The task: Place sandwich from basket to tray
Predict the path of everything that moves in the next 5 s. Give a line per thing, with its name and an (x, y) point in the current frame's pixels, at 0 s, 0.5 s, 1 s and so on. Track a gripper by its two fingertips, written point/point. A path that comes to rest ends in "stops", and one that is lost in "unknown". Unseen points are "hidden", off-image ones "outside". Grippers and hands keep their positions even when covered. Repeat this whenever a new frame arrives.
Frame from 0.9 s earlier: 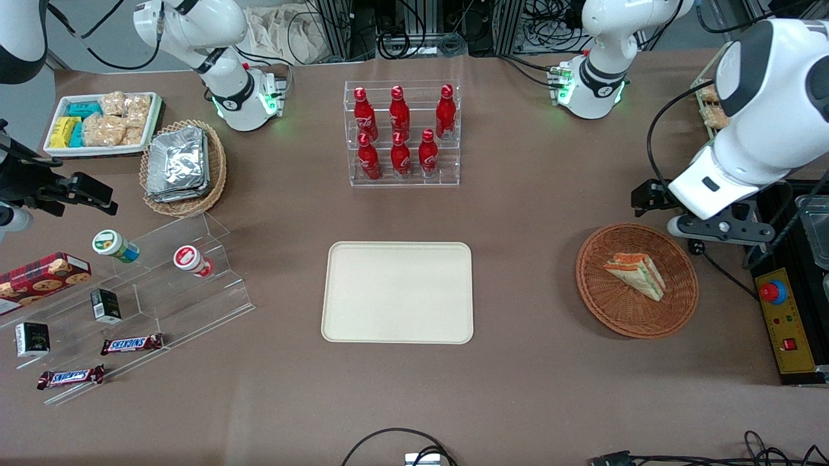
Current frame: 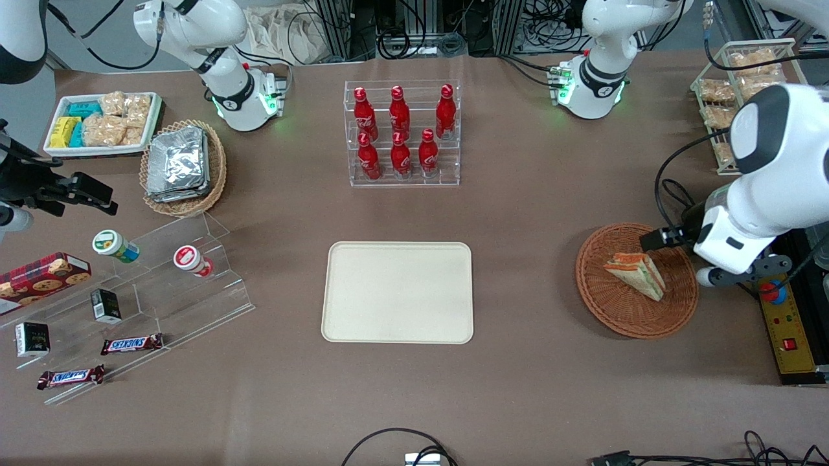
triangular sandwich: (636, 274) (636, 274) (636, 274) (636, 274) (636, 274) (635, 274) (631, 274) (573, 274) (492, 291) (450, 303) (448, 304)
gripper: (645, 248)/(689, 238) (635, 264)/(671, 249) (632, 263)/(666, 247) (639, 271)/(661, 246) (635, 269)/(652, 241) (633, 275)/(645, 249) (635, 271)/(641, 260) (584, 263)/(590, 258) (462, 265)/(469, 263) (448, 289)/(455, 289) (454, 279)/(487, 275)

